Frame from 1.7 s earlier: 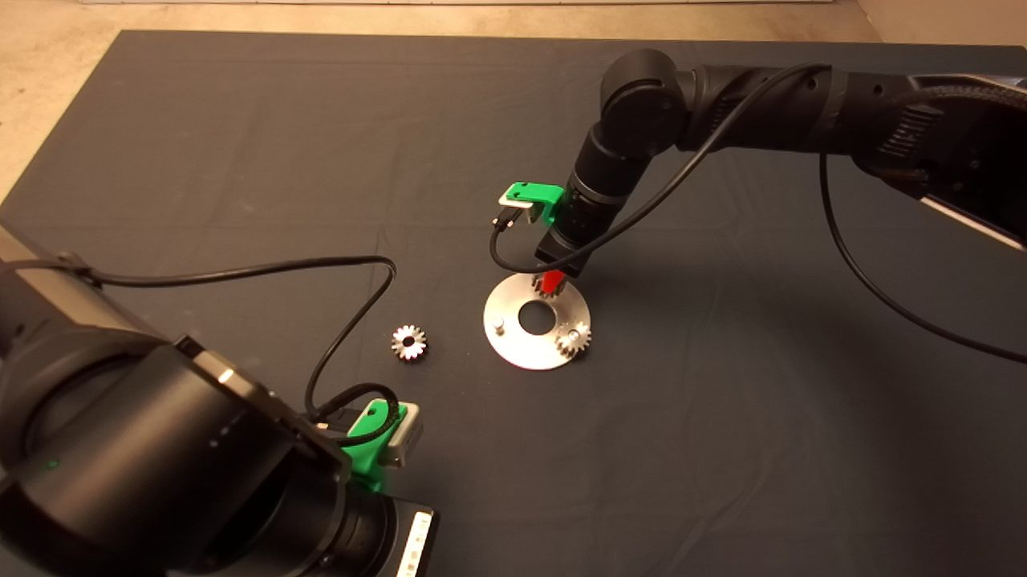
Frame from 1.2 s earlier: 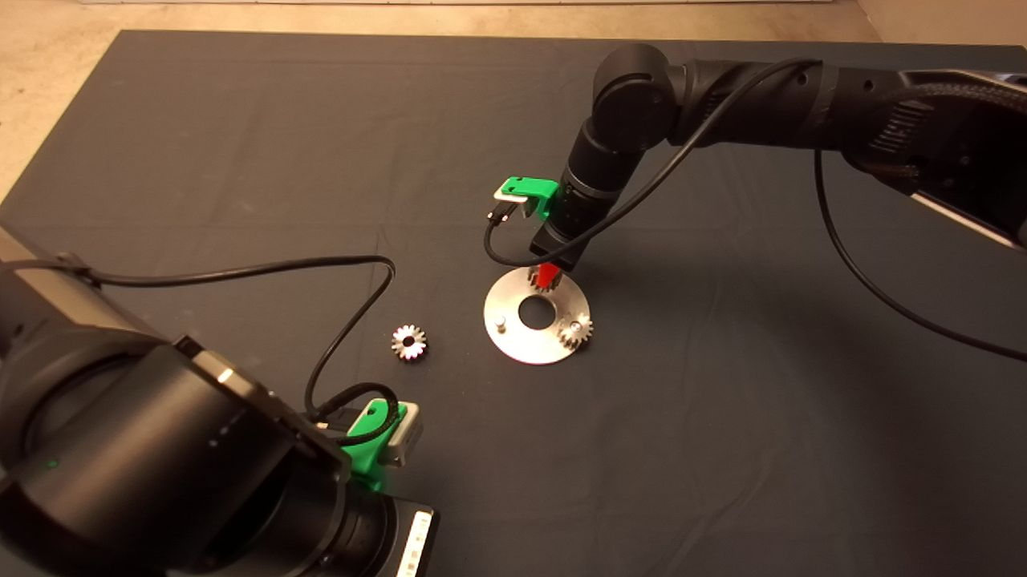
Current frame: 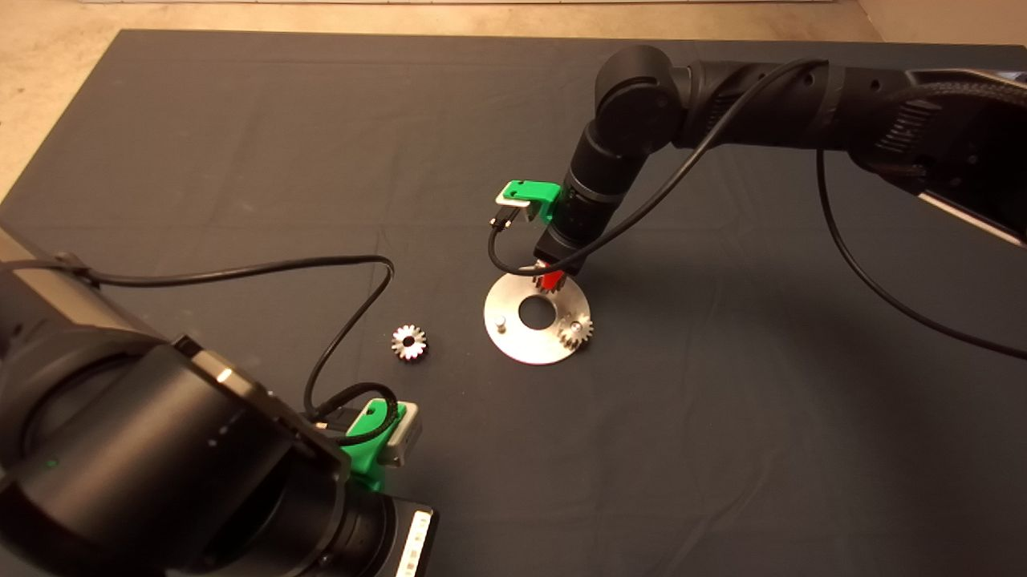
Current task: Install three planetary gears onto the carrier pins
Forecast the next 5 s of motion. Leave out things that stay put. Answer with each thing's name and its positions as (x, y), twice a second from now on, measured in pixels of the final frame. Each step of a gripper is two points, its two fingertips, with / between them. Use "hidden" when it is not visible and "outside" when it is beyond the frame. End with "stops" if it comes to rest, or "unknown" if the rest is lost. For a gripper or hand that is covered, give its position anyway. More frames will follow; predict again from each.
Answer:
small silver gear: (549, 277) (545, 259) (543, 252) (542, 249) (541, 251) (541, 262) (541, 266) stops
robot's right gripper: (548, 280)/(557, 265) (543, 259)/(552, 244) (537, 260)/(547, 244) (538, 248)/(547, 233) (538, 254)/(546, 239) (540, 267)/(548, 251) stops

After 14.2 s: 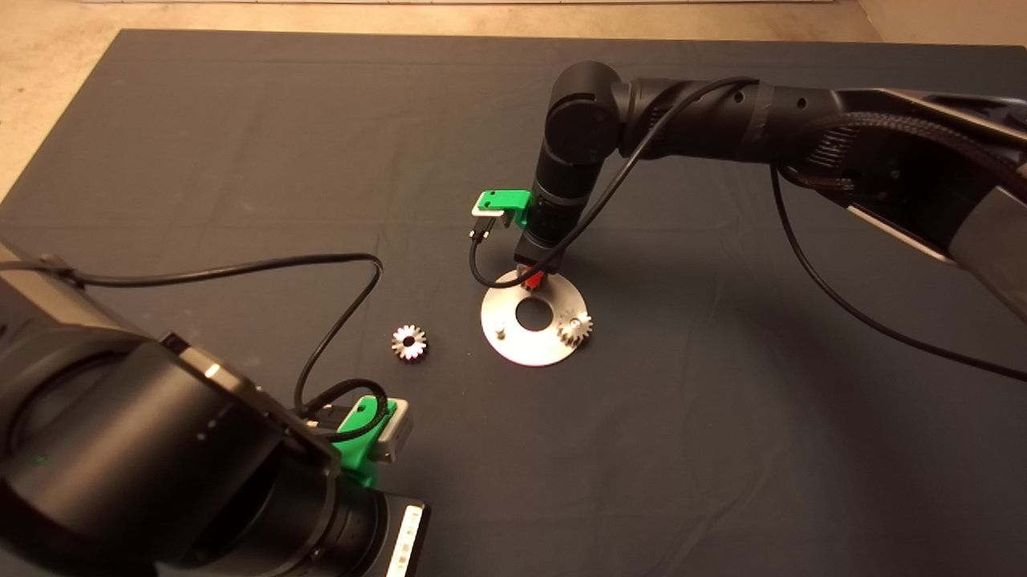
robot's left gripper: (365, 552)/(409, 558) (365, 551)/(409, 558) (365, 551)/(409, 558) (365, 551)/(409, 558) (365, 552)/(409, 559) (365, 551)/(409, 558) (365, 551)/(409, 558) (366, 552)/(410, 559) (374, 553)/(418, 562) (376, 539)/(417, 555) (377, 509)/(416, 524)
robot's right gripper: (534, 277)/(541, 261) (535, 279)/(542, 261) (538, 277)/(547, 256) (538, 280)/(548, 254) (537, 272)/(550, 239) (586, 241)/(608, 209) (656, 239)/(685, 209) (730, 313)/(766, 278) (752, 351)/(791, 313) (730, 395)/(768, 355) (732, 405)/(770, 365)

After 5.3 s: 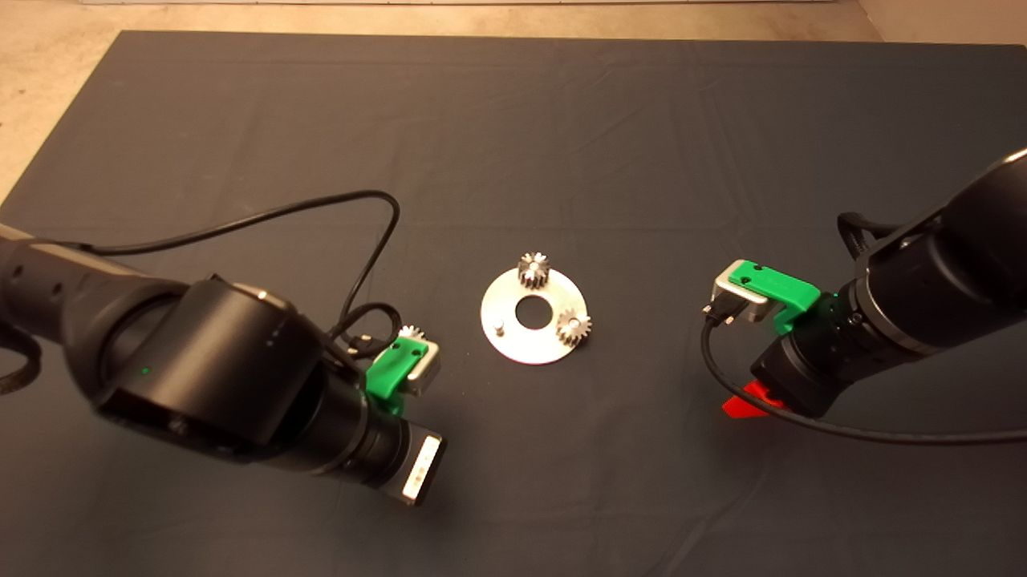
robot's left gripper: (390, 459)/(426, 472) (393, 399)/(425, 412) (409, 359)/(439, 372) (410, 340)/(439, 352) (406, 328)/(436, 340) (405, 341)/(434, 353) stops

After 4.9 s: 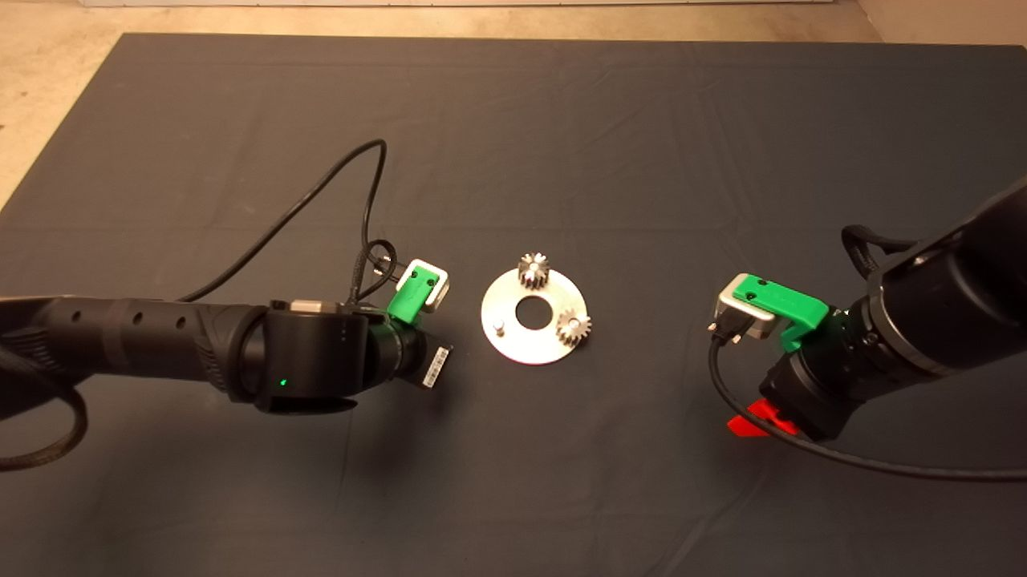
robot's left gripper: (406, 345)/(433, 357) (403, 346)/(431, 358) (403, 349)/(430, 363) (402, 357)/(431, 372) (393, 355)/(426, 372) (379, 351)/(413, 368) (379, 345)/(413, 363) (377, 342)/(411, 358) (385, 335)/(418, 351) (395, 334)/(428, 351) (400, 343)/(432, 359)

